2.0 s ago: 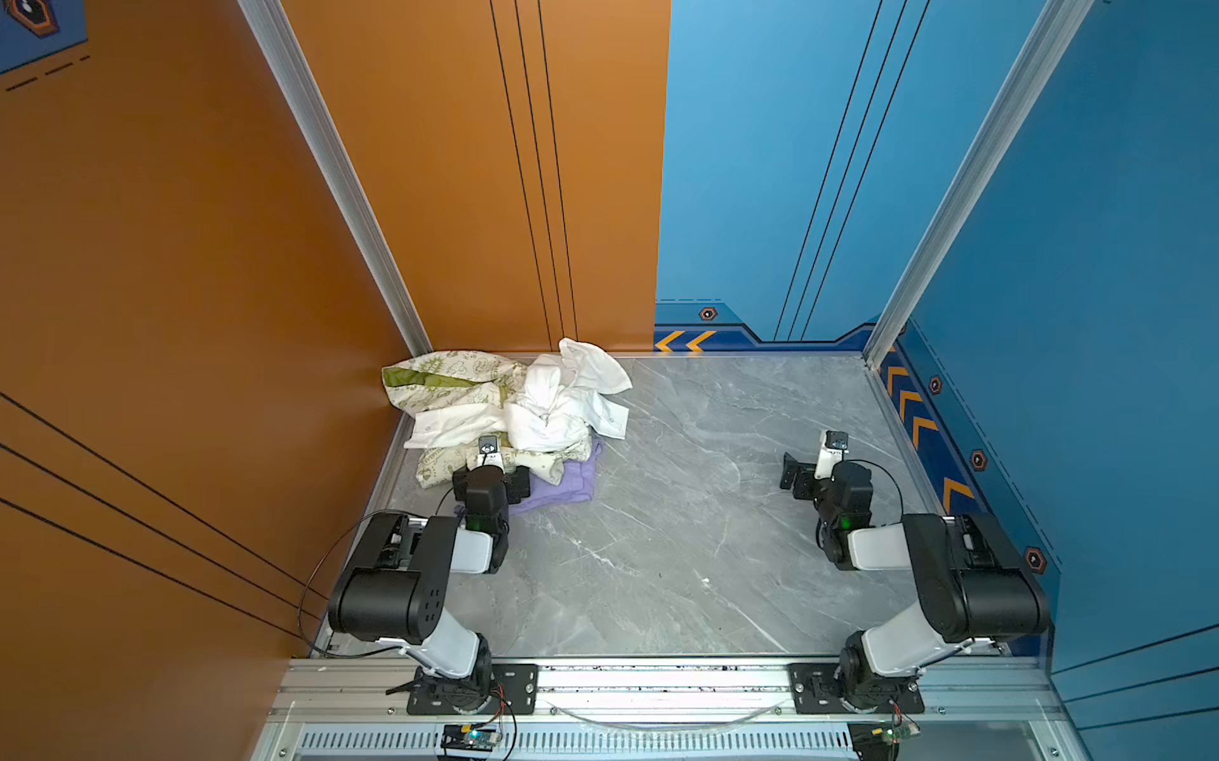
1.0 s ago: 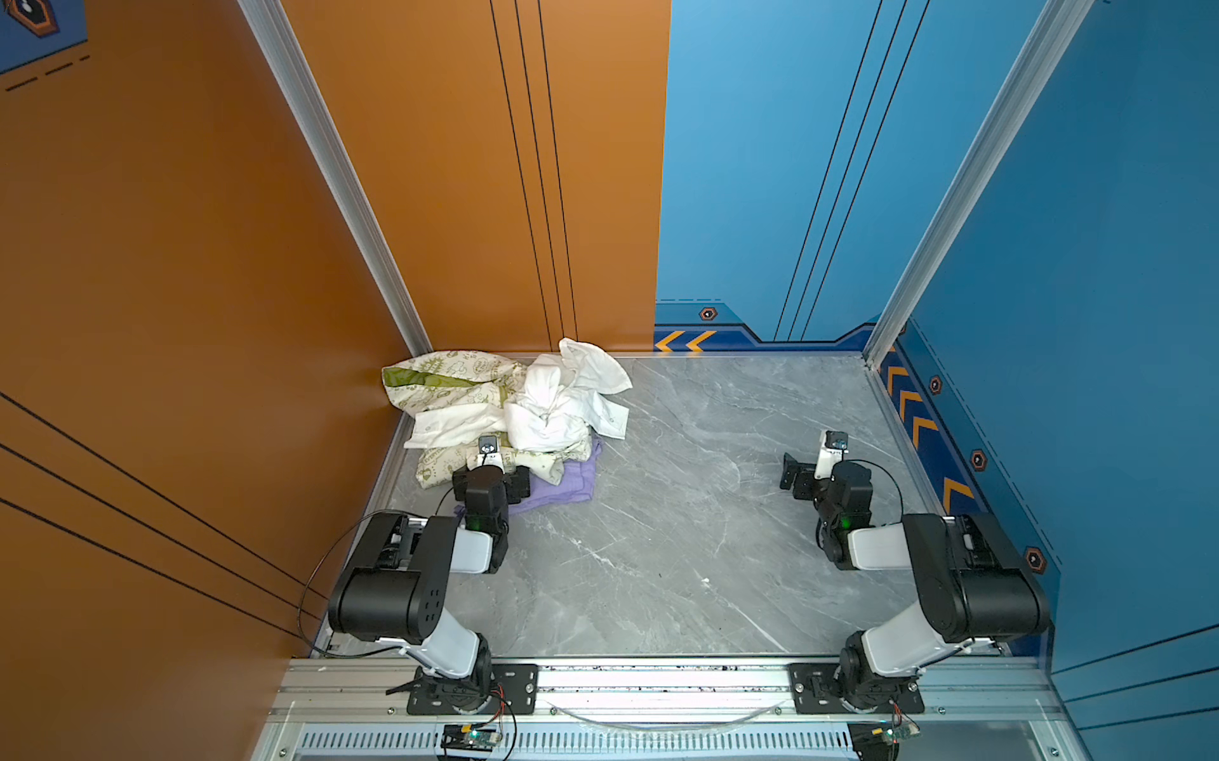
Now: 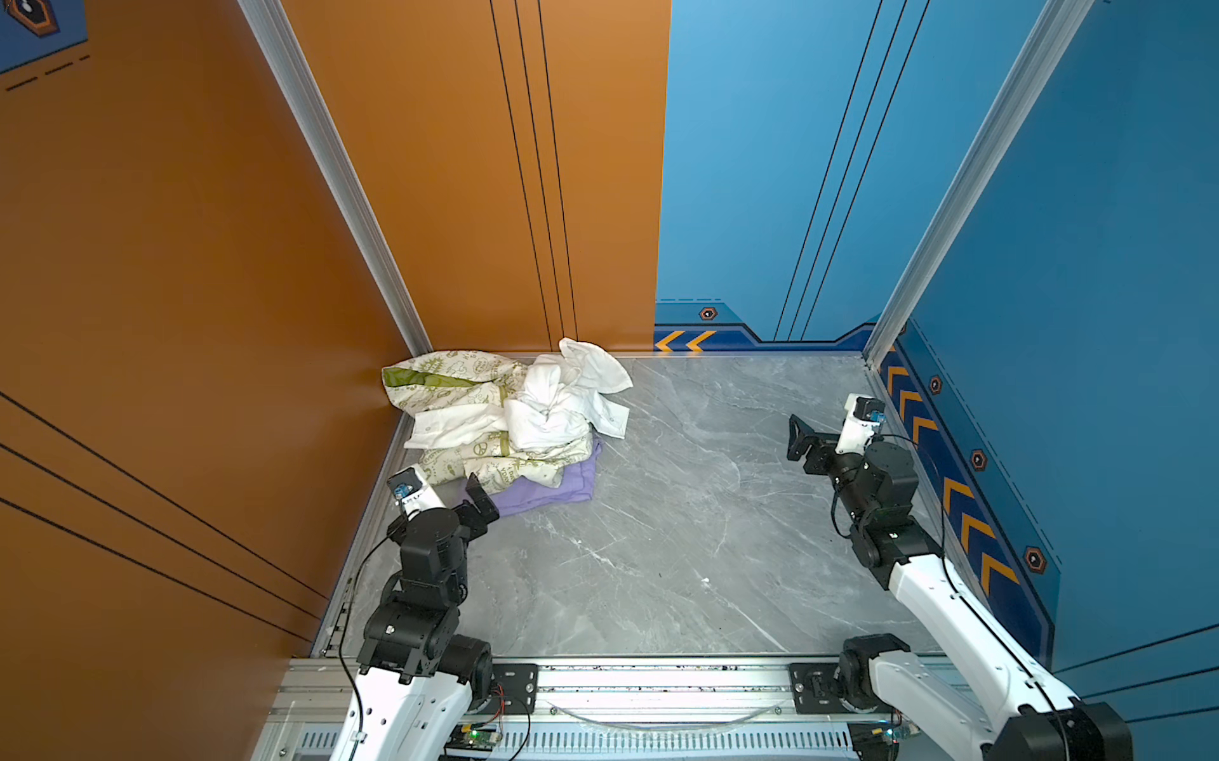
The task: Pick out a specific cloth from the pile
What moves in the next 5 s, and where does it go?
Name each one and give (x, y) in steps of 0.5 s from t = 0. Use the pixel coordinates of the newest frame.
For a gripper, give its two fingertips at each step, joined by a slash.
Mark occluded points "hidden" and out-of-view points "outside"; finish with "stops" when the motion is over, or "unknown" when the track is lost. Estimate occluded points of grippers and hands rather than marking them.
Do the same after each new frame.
purple printed shirt: (535, 476) (535, 476) (535, 476) (535, 476) (535, 476) (535, 476) (533, 474) (524, 474) (506, 470) (485, 476) (455, 489)
white cloth: (566, 400) (566, 400) (566, 400) (566, 400) (566, 400) (566, 400) (566, 400) (564, 400) (567, 400) (569, 408) (566, 426)
left gripper: (419, 470)/(470, 474) (434, 494)/(462, 500) (443, 498)/(461, 508) (450, 497)/(461, 504) (455, 495)/(465, 502) (463, 497)/(472, 502) (465, 493)/(469, 499) (454, 457)/(458, 463) (444, 428)/(448, 434) (435, 420)/(439, 426) (430, 409)/(434, 415)
right gripper: (792, 415)/(846, 413) (721, 429)/(770, 413) (680, 456)/(724, 427) (676, 462)/(718, 434) stops

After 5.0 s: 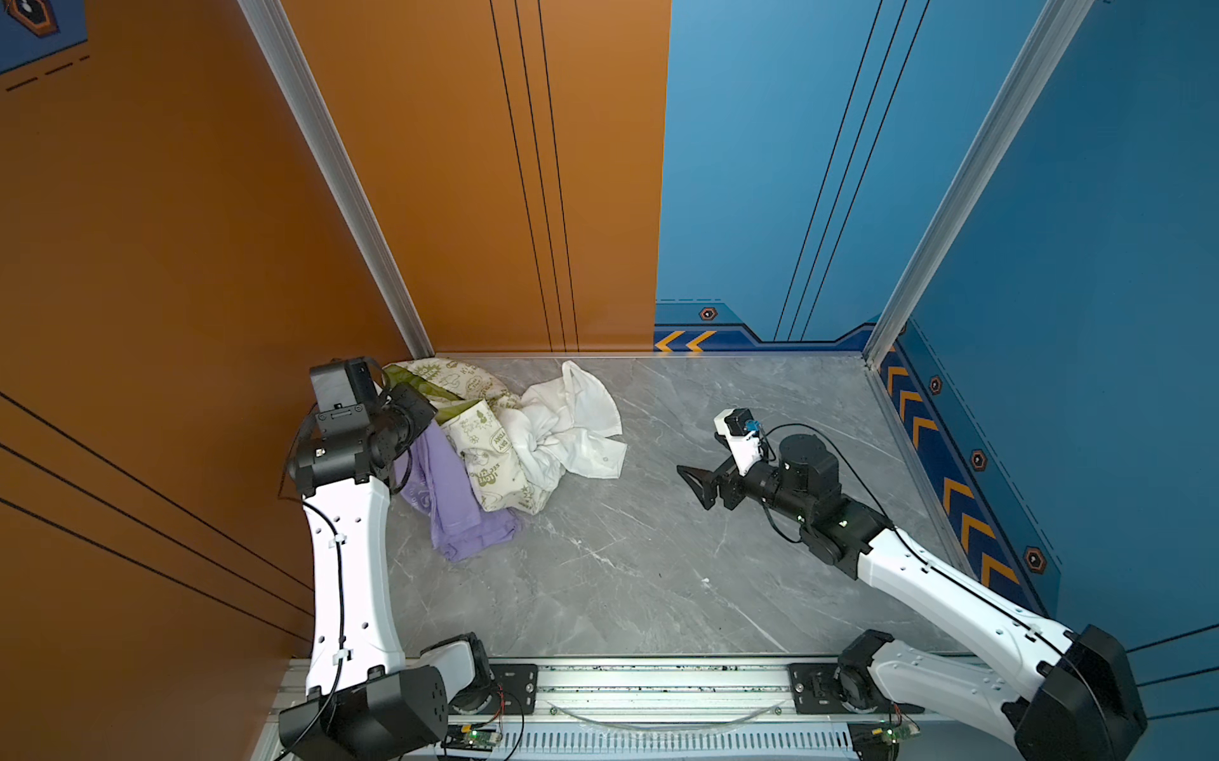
purple printed shirt: (455, 489) (448, 485) (448, 479) (505, 484) (515, 487) (512, 489) (512, 489) (512, 489) (509, 486) (523, 474) (586, 472)
left gripper: (430, 409)/(434, 415) (434, 388)/(438, 394) (484, 363)/(488, 369) (603, 401)/(602, 411) (624, 427)/(627, 447) (530, 409)/(552, 422) (461, 457)/(481, 468) (451, 474)/(461, 482) (450, 453)/(455, 459) (498, 398)/(502, 406) (658, 392)/(657, 399)
right gripper: (676, 466)/(718, 436) (676, 466)/(718, 436) (676, 466)/(718, 436) (682, 463)/(725, 435) (698, 456)/(744, 430) (700, 454)/(746, 430) (698, 453)/(743, 430) (696, 451)/(741, 430) (695, 451)/(741, 428) (697, 449)/(741, 428) (723, 435)/(775, 422)

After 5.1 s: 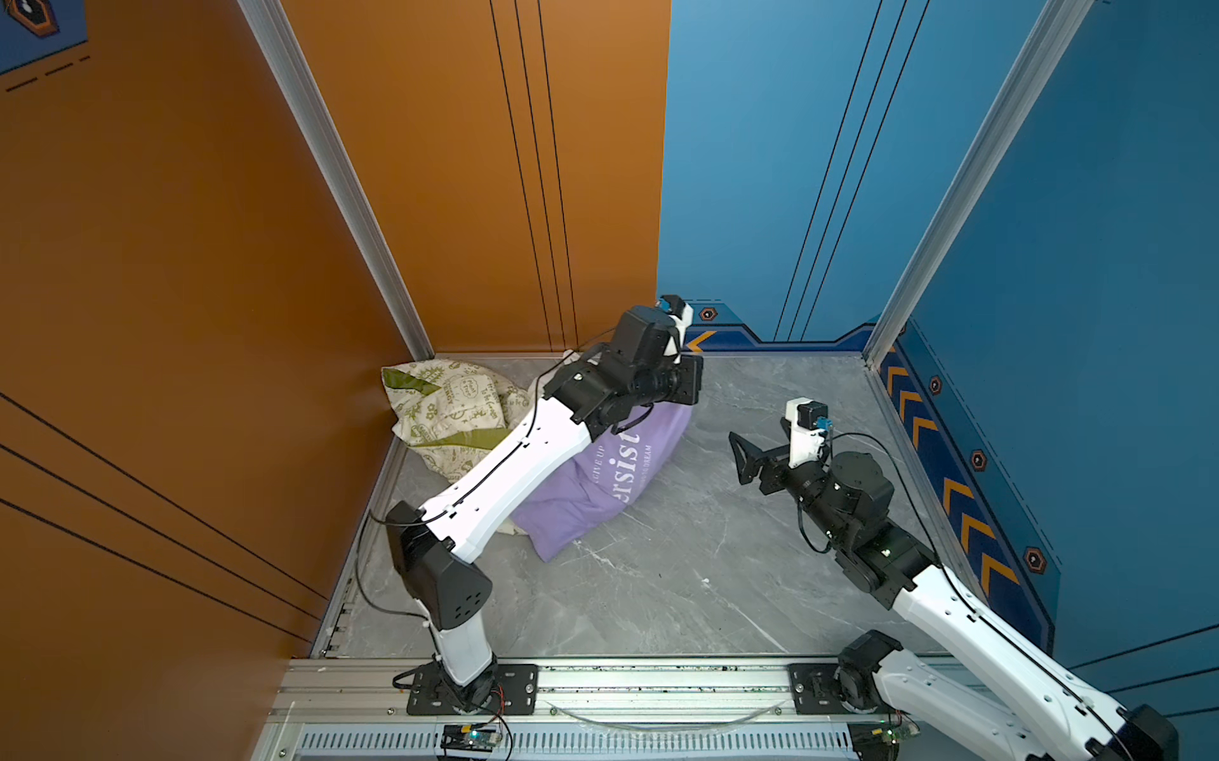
purple printed shirt: (600, 472) (712, 495) (710, 495) (710, 495) (710, 495) (711, 485) (724, 425) (801, 309) (783, 415) stops
left gripper: (693, 392)/(691, 400) (739, 428)/(749, 455) (625, 419)/(648, 434) (538, 457)/(587, 472) (482, 485)/(549, 499) (476, 496)/(545, 509) (476, 503)/(547, 516) stops
right gripper: (729, 432)/(783, 420) (821, 422)/(882, 432) (754, 430)/(800, 428) (708, 447)/(732, 442) (683, 457)/(692, 452) (697, 444)/(703, 440) (745, 368)/(751, 364) (799, 287)/(804, 282) (802, 419)/(810, 413) (802, 453)/(815, 439) (776, 388)/(793, 372)

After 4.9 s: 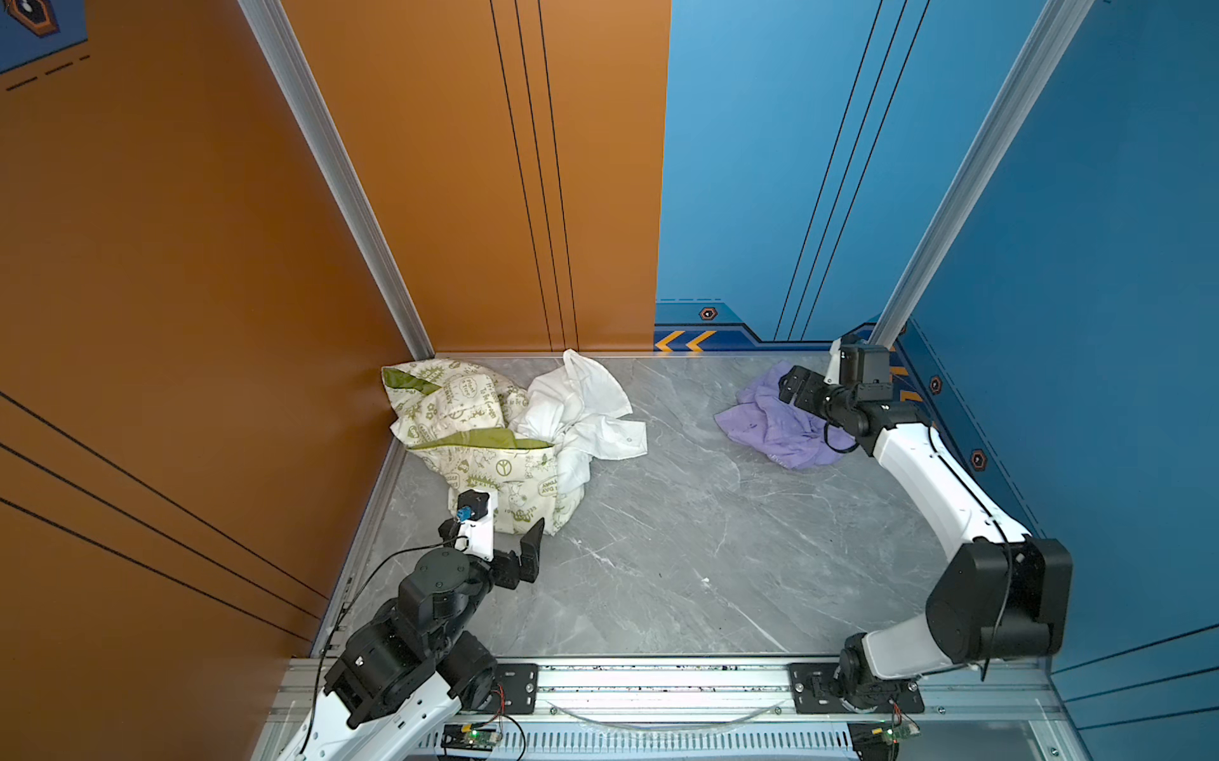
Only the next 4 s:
left gripper: (472, 506)/(543, 517) (471, 506)/(541, 517) (469, 505)/(539, 517) (467, 504)/(537, 516) (461, 472)/(525, 469) (444, 459)/(498, 457) (447, 468)/(504, 461) (461, 460)/(516, 455) (461, 460)/(516, 455)
right gripper: (779, 382)/(796, 367) (755, 422)/(769, 403) (754, 433)/(769, 412) (764, 428)/(783, 407) (789, 412)/(819, 406) (788, 451)/(834, 445) stops

